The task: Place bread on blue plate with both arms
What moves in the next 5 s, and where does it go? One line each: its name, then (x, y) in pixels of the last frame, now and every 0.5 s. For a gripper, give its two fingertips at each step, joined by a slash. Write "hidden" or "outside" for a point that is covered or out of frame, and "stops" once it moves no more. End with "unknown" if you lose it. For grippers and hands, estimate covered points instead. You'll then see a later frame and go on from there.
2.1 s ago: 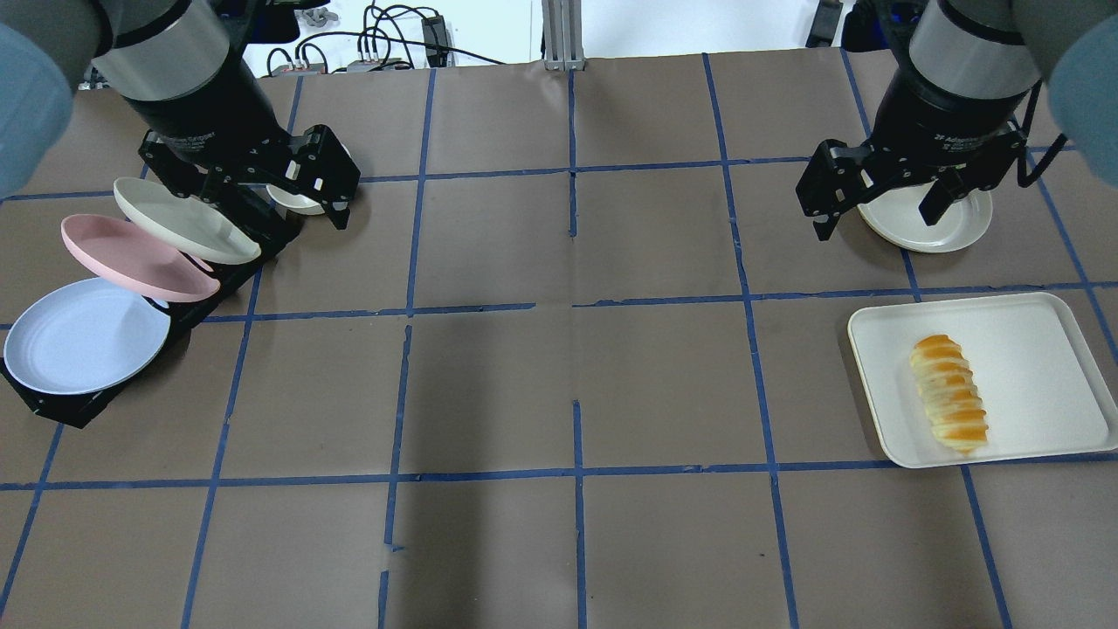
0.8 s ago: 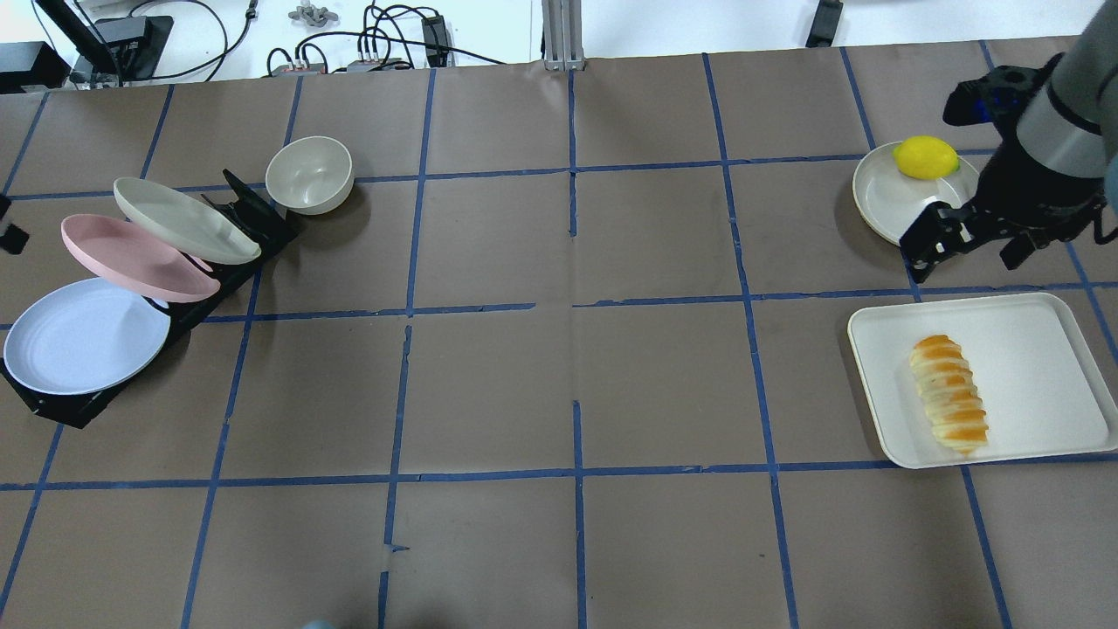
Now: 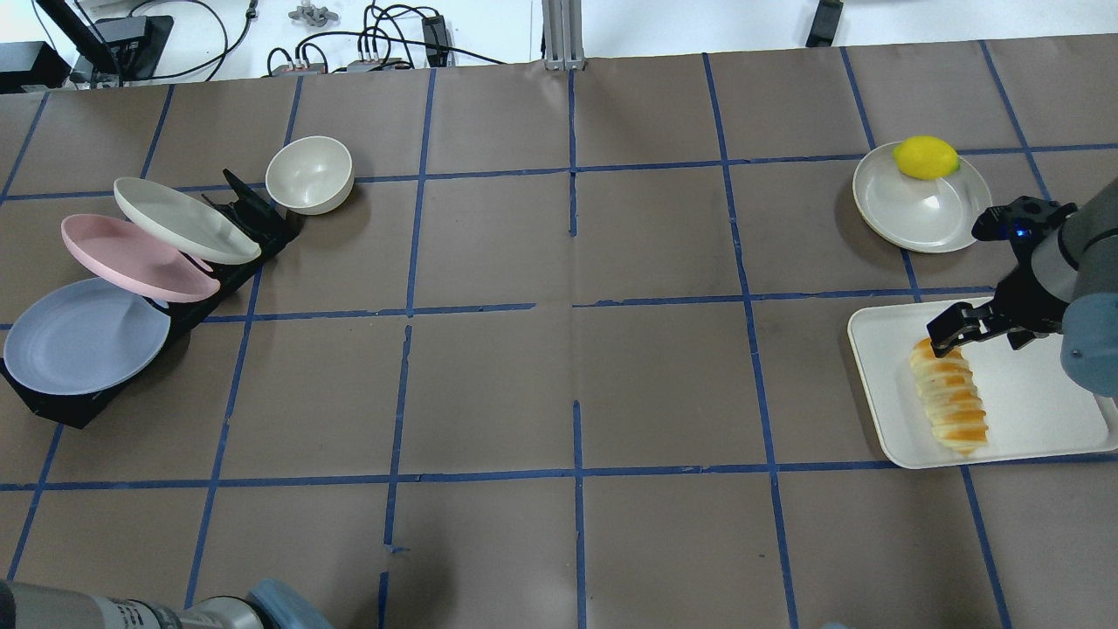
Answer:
bread roll: (949, 393) (949, 393) (949, 393) (954, 387) (960, 380) (975, 367) (1023, 349) (1061, 323) (1068, 287) (939, 264) (807, 259)
blue plate: (87, 335) (87, 335) (87, 335) (87, 335) (87, 335) (87, 339) (57, 334) (22, 328) (4, 323) (37, 287) (140, 256)
robot's left gripper: outside outside outside/(21, 324) (9, 314)/(47, 320) (20, 318)/(54, 323) (40, 323)/(47, 324) (10, 306)/(13, 307) outside outside outside (78, 207)/(82, 208)
robot's right gripper: (940, 347)/(1012, 341) (935, 364)/(1002, 362) (921, 384)/(987, 384) (920, 390)/(979, 391) (943, 387)/(963, 388) (971, 365)/(979, 365) (1006, 350)/(1016, 350) (1086, 322)/(1097, 322) (1084, 285)/(1096, 285) (927, 259)/(939, 259) (794, 262)/(805, 259)

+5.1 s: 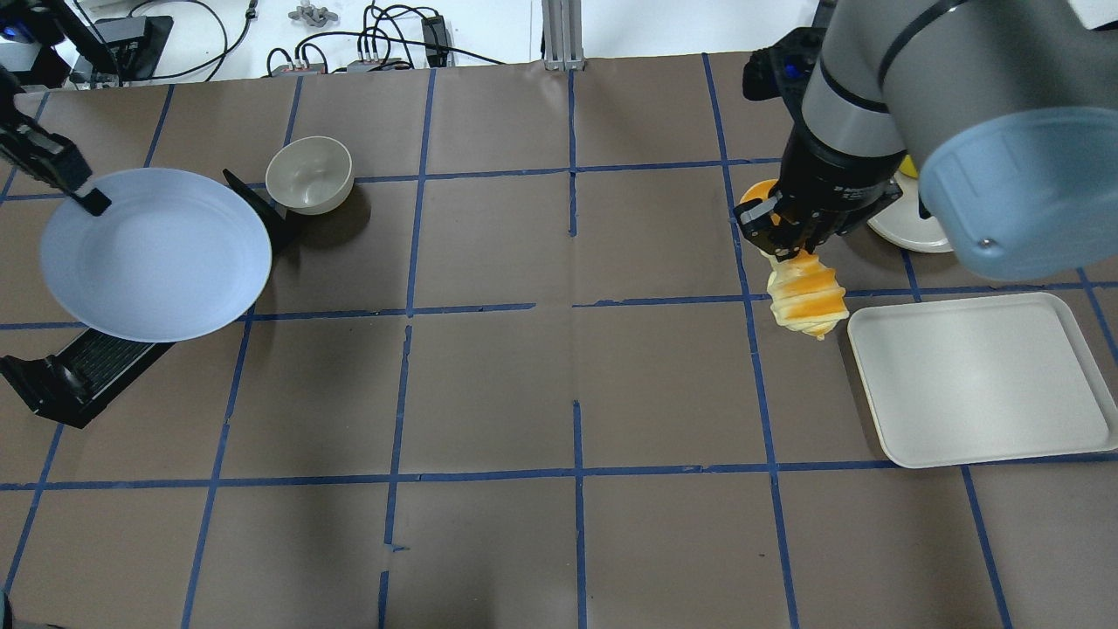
bread roll: (793, 259) (770, 252) (768, 261) (762, 269) (755, 278) (731, 284) (672, 287) (613, 291) (584, 301) (575, 309) (564, 313)
blue plate: (156, 253) (359, 282) (490, 303) (520, 307) (550, 312) (570, 314) stops
robot's left gripper: (102, 209)/(105, 210) (306, 246)/(310, 247) (435, 272)/(439, 273) (502, 281)/(506, 282) (511, 274)/(525, 276) (426, 235)/(478, 238) (317, 234)/(392, 245) (283, 228)/(365, 243) (274, 216)/(357, 230) stops
robot's right gripper: (784, 260)/(794, 257) (760, 246)/(771, 245) (762, 260)/(773, 260) (755, 270)/(765, 269) (749, 280)/(759, 279) (730, 279)/(740, 278) (658, 274)/(667, 273) (608, 276)/(615, 275) (575, 296)/(582, 296) (570, 304)/(580, 303) (548, 306)/(598, 300)

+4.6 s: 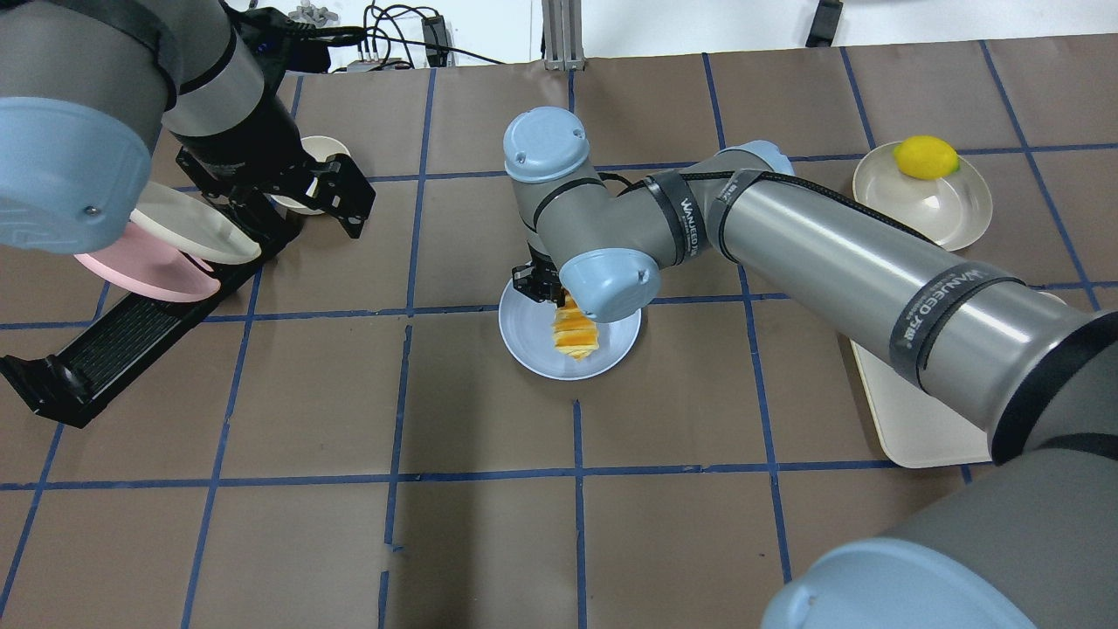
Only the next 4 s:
robot's left gripper: (272, 217)/(356, 230) (271, 219)/(355, 232) (270, 216)/(354, 229) (261, 215)/(348, 224) (247, 222)/(338, 225) stops
robot's right gripper: (565, 305)/(582, 303) (546, 307)/(601, 300) (547, 281)/(612, 274) (575, 231)/(648, 226) (661, 187)/(748, 179) (792, 141)/(896, 136) (808, 149)/(918, 148) (789, 225)/(889, 226) (768, 219)/(865, 223)

